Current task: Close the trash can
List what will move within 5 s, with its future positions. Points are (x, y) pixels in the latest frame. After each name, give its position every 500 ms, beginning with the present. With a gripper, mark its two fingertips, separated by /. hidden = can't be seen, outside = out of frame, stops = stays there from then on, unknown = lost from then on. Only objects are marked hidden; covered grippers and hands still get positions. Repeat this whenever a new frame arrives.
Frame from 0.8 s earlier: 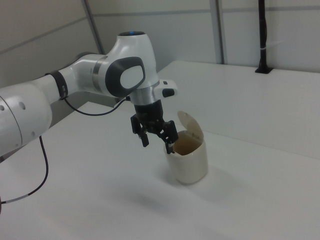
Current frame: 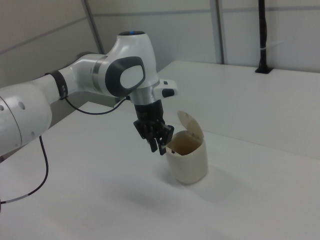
cream trash can lid: (190, 125) (190, 125) (190, 125) (190, 125) (190, 125) (189, 129) (186, 138) (185, 143) stops
gripper: (165, 154)/(155, 151) (160, 152)/(160, 152) (169, 138)/(169, 138) (183, 107)/(182, 107) (191, 107)/(191, 107) (186, 125)/(186, 125) (178, 144)/(178, 144) (177, 149)/(177, 149) (179, 143)/(178, 142) (177, 151)/(166, 148) (180, 150)/(159, 144)

